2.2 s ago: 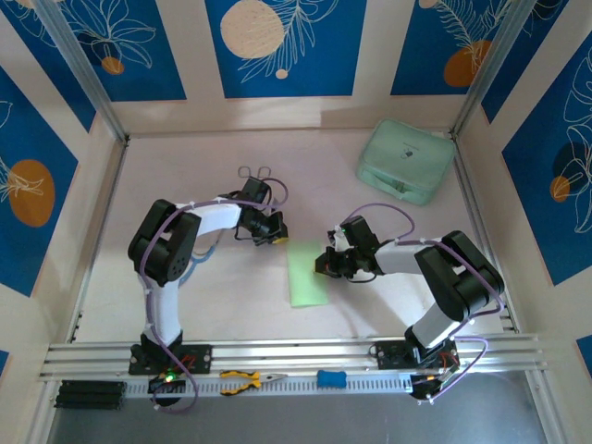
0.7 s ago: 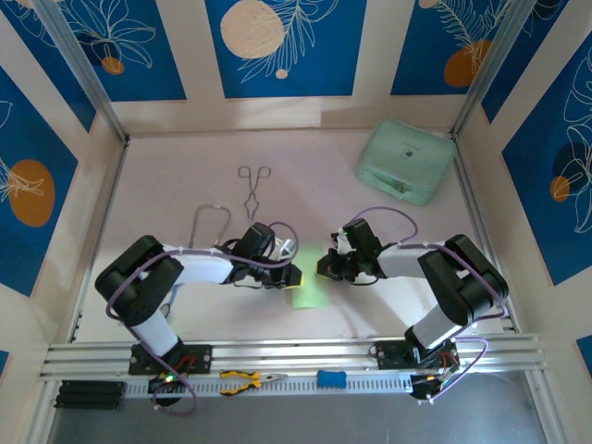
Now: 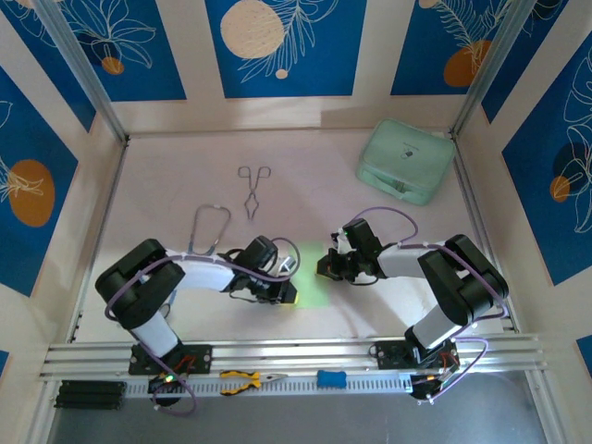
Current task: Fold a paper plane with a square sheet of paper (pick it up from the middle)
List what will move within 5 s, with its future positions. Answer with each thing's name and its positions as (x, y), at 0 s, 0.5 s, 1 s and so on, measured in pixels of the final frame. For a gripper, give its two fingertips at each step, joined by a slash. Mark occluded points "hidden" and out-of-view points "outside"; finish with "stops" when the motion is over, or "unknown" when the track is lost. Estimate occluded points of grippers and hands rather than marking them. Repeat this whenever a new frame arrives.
robot's left gripper: (295, 303)/(297, 302) (288, 302)/(290, 302) (291, 256)/(294, 255) (297, 249)/(300, 248) stops
robot's right gripper: (318, 273)/(318, 273) (317, 272)/(317, 272) (330, 267)/(340, 272) (332, 290)/(341, 295) (324, 298)/(336, 305) (319, 296)/(330, 304) (320, 290)/(331, 298) (322, 293)/(333, 302) (321, 293)/(331, 302) stops

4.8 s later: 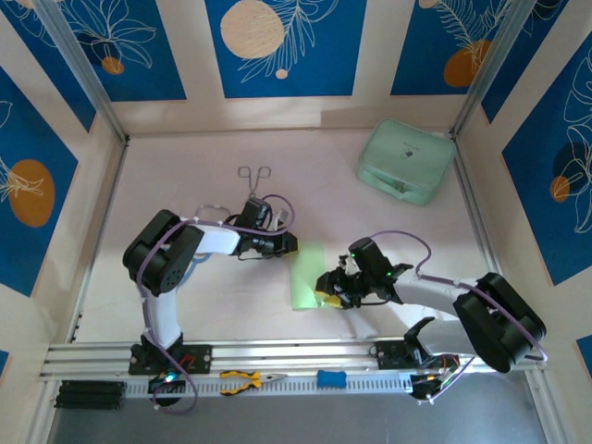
green paper sheet: (308, 276) (308, 276) (308, 276) (308, 276) (308, 275) (309, 273) (310, 271) (310, 263) stops
robot's left gripper: (298, 251)/(300, 250) (298, 251)/(300, 250) (298, 251)/(300, 250) (298, 251)/(300, 250) (298, 251)/(300, 250) (296, 251)/(303, 248) (288, 244)/(299, 245) (291, 270)/(304, 277) (310, 281)/(323, 299) (312, 274)/(323, 290) (317, 281)/(317, 282)
robot's right gripper: (316, 291)/(326, 299) (319, 294)/(330, 302) (318, 295)/(329, 303) (314, 288)/(324, 296) (311, 278)/(319, 285) (315, 272)/(316, 273) (319, 268)/(320, 268) (318, 257)/(319, 258) (316, 258)/(318, 260) (317, 259)/(319, 260) (318, 257)/(323, 261)

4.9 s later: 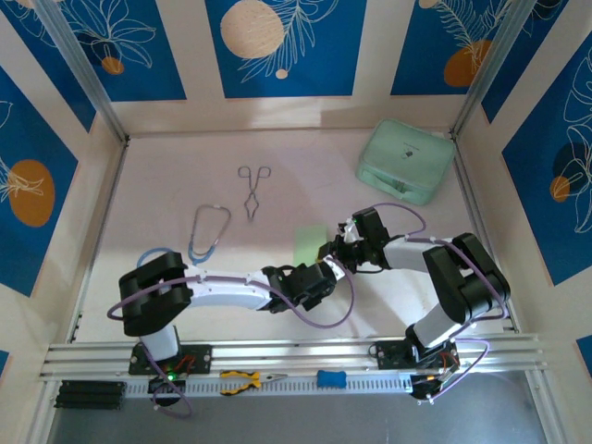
robot's left gripper: (316, 280)/(318, 282) (320, 278)/(320, 278) (318, 282)/(319, 282) (320, 279)/(321, 279) (318, 278)/(318, 279) (317, 279)/(317, 279) (316, 278)/(317, 279) (311, 278)/(311, 278) (307, 277)/(308, 277) stops
robot's right gripper: (317, 258)/(320, 261) (335, 251)/(346, 259) (342, 267)/(352, 274) (339, 274)/(343, 277) (330, 281)/(331, 282) (326, 283)/(327, 284) (328, 286)/(329, 286) stops

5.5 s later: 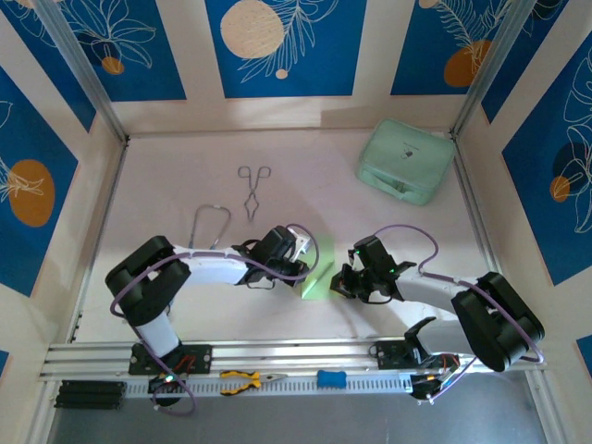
robot's right gripper: (332, 287)/(332, 288) (332, 287)/(332, 288) (332, 287)/(332, 288) (332, 287)/(333, 288) (332, 287)/(333, 288) (334, 286)/(334, 287) (328, 273)/(328, 273) (313, 269)/(314, 269) (316, 275)/(316, 275) (320, 269)/(320, 269) (326, 270)/(326, 270)

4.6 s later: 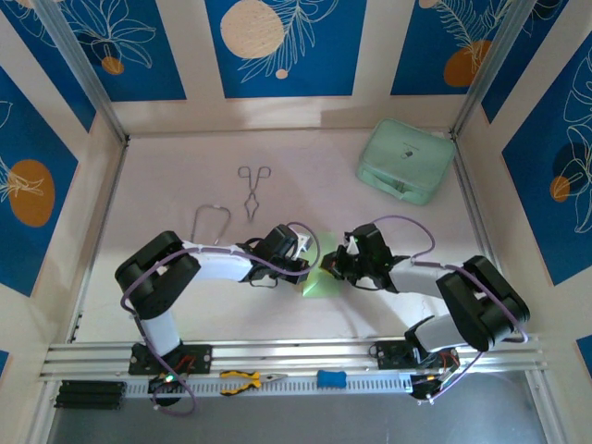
robot's left gripper: (306, 272)/(307, 273) (306, 272)/(307, 273) (306, 273)/(307, 273) (306, 273)/(307, 273) (306, 273)/(307, 273) (306, 273)/(307, 273) (299, 268)/(306, 271) (316, 270)/(316, 271) (321, 280)/(322, 280) (316, 286)/(317, 286) (310, 292)/(310, 292)
robot's right gripper: (321, 265)/(321, 265) (327, 270)/(328, 270) (332, 264)/(332, 264) (340, 262)/(341, 262) (329, 258)/(329, 258) (323, 269)/(323, 270) stops

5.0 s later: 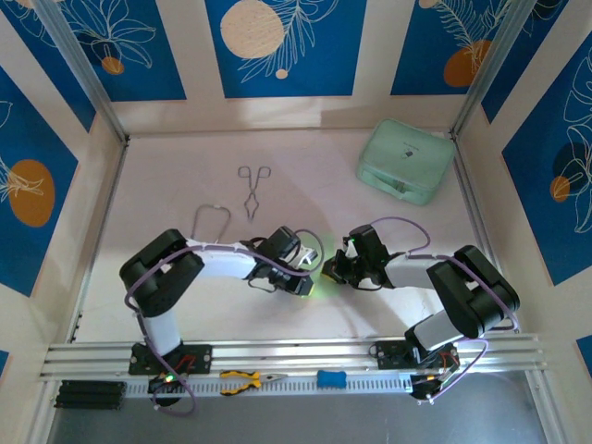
green paper sheet: (318, 265) (318, 265) (318, 265) (317, 266) (317, 266) (316, 266) (315, 267) (315, 267) (315, 269) (311, 274) (309, 277)
robot's left gripper: (310, 292)/(310, 292) (295, 299)/(296, 299) (313, 280)/(313, 280) (310, 287)/(311, 287) (310, 287)/(310, 287) (309, 287)/(309, 287) (308, 288)/(309, 288) (307, 288)/(307, 288) (319, 280)/(319, 280) (310, 289)/(311, 289) (307, 291)/(309, 291)
robot's right gripper: (324, 272)/(324, 272) (323, 272)/(324, 272) (323, 272)/(324, 272) (323, 270)/(324, 270) (317, 272)/(318, 272) (337, 257)/(337, 258) (323, 267)/(324, 267) stops

